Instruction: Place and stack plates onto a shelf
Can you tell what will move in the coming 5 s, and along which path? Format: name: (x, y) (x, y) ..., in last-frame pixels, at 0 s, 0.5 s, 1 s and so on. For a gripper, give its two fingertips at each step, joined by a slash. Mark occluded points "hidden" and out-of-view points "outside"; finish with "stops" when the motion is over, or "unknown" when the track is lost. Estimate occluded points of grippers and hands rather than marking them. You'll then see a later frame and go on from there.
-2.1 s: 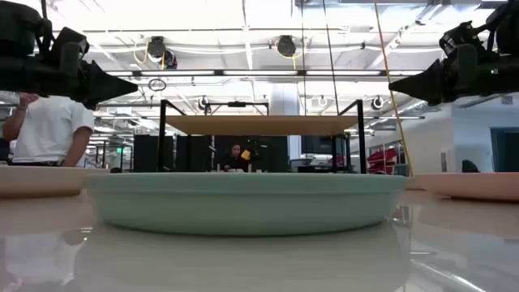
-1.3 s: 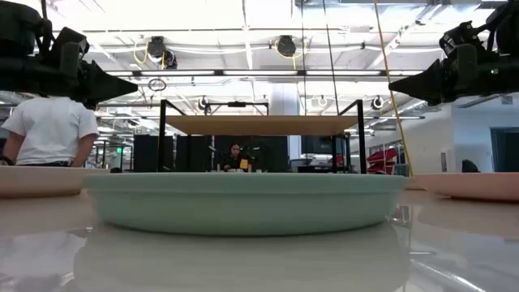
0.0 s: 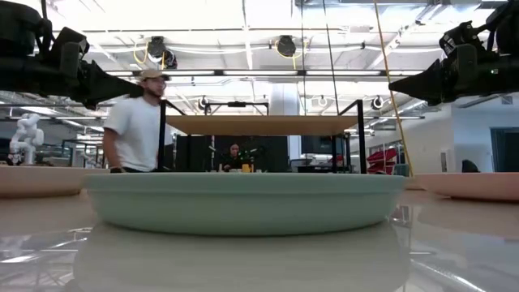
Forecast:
beige plate: (396, 182) (396, 182) (396, 182) (396, 182) (396, 182) (396, 182) (396, 182) (395, 182) (384, 164) (358, 118) (333, 72)
robot's right gripper: (391, 90)/(391, 90) (391, 90)/(391, 90) (390, 80)/(390, 80) (391, 60)/(391, 60) (387, 35)/(387, 35) (387, 95)/(387, 96) (405, 152)/(405, 149) (407, 181)/(408, 177) (411, 182)/(412, 181) (392, 130)/(392, 130) (341, 45)/(341, 45)

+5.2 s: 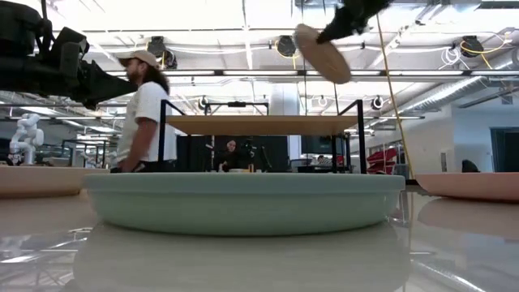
beige plate: (323, 54) (306, 104) (311, 113) stops
robot's left gripper: (138, 88)/(138, 88) (138, 88)/(138, 88) (138, 88)/(138, 88) (138, 88)/(138, 88) (138, 75)/(138, 75) (131, 23)/(131, 23) (191, 43)/(191, 43) (190, 138)/(182, 140) (204, 185)/(186, 196) (206, 172)/(205, 173) (260, 25)/(260, 26)
robot's right gripper: (314, 44)/(314, 44) (304, 103)/(304, 103) (302, 101)/(302, 101) (288, 12)/(289, 16) outside outside outside outside outside outside outside

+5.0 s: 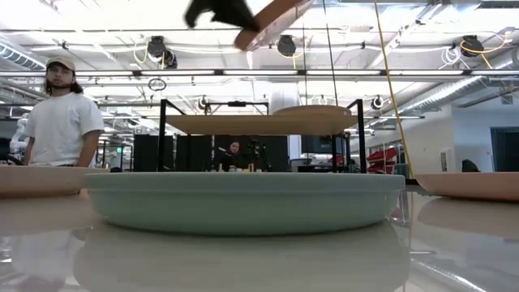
beige plate: (311, 113) (311, 113) (303, 113) (296, 113) stops
salmon pink plate: (277, 15) (313, 49) (306, 90) (297, 107) (293, 111) stops
mint green plate: (245, 203) (245, 203) (245, 203) (245, 203) (245, 203) (245, 203) (245, 203) (245, 203) (249, 203) (251, 203) (263, 137)
robot's left gripper: (260, 25)/(260, 26) (302, 58)/(302, 58) (294, 102)/(293, 102) (288, 104)/(287, 105) (278, 66)/(276, 71) (240, 11)/(238, 7) (207, 17)/(205, 10) (202, 30)/(200, 22) stops
robot's right gripper: outside outside outside outside outside outside (339, 40)/(328, 44) (416, 103)/(368, 105) (442, 195)/(382, 179) (407, 195)/(375, 183) (376, 178)/(375, 178)

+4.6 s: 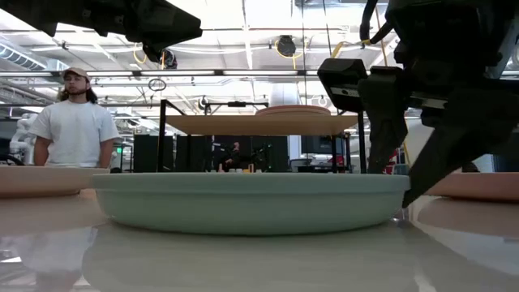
mint green plate: (251, 203) (265, 121) (279, 38) (286, 66) (289, 100) (291, 108) stops
peach plate: hidden hidden (125, 182) (125, 182) (125, 182) (125, 182) (125, 182) (125, 182) (119, 180) (112, 179) (116, 166)
robot's left gripper: (202, 31)/(199, 23) (202, 31)/(199, 23) (203, 22)/(201, 13) (204, 24)/(202, 16) (203, 26)/(202, 18) (203, 32)/(203, 24) (167, 79)/(171, 77) (116, 126)/(119, 128) (114, 163)/(119, 169) (115, 180)/(119, 188) (111, 179)/(111, 180)
robot's right gripper: (400, 192)/(378, 184) (356, 160)/(356, 160) (287, 31)/(287, 31) (283, 58)/(283, 58) (283, 92)/(284, 92) (284, 75)/(285, 75) outside outside outside outside outside/(301, 0)

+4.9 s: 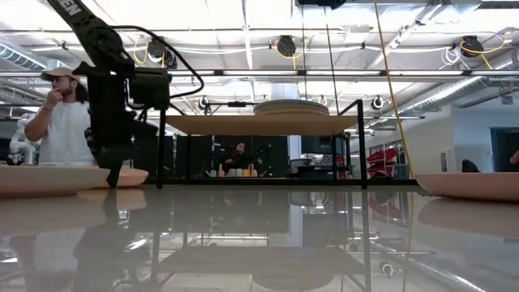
peach plate: (106, 178) (157, 118) (207, 59) (254, 68) (290, 90) (291, 97) (291, 103) stops
robot's left gripper: (114, 184)/(114, 185) (137, 119)/(137, 119) (214, 33)/(214, 32) (277, 68)/(277, 68) (290, 86)/(290, 87) (288, 82)/(289, 83) (251, 0)/outside outside (210, 12)/(210, 5) stops
robot's right gripper: outside/(300, 1) outside outside outside outside outside outside (372, 42)/(367, 47) (434, 128)/(430, 131) (458, 166)/(454, 172) (451, 156)/(446, 167)

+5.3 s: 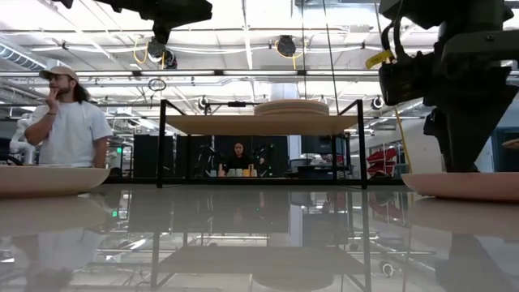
beige plate: (292, 114) (292, 114) (292, 114) (292, 114) (294, 114) (298, 114) (301, 114) stops
salmon pink plate: (291, 111) (291, 111) (291, 111) (291, 111) (293, 111) (297, 112) (301, 112) stops
mint green plate: (291, 108) (291, 108) (291, 108) (291, 108) (293, 108) (297, 109) (301, 109) stops
peach plate: (291, 106) (291, 106) (291, 106) (291, 106) (293, 106) (297, 107) (300, 107) stops
large pink plate: (480, 186) (461, 186) (349, 86) (241, 36) (211, 55) (215, 76) (220, 97) (222, 106) stops
robot's left gripper: (211, 14)/(211, 8) (211, 15)/(211, 8) outside outside outside outside outside outside (166, 39)/(166, 34) (106, 134)/(106, 133) (91, 161)/(95, 162)
robot's right gripper: (458, 162)/(452, 171) (461, 181)/(456, 183) (377, 38)/(377, 38) outside (225, 81)/(225, 81) (237, 94)/(237, 94) (229, 85)/(228, 85) (231, 89)/(231, 87) outside outside outside

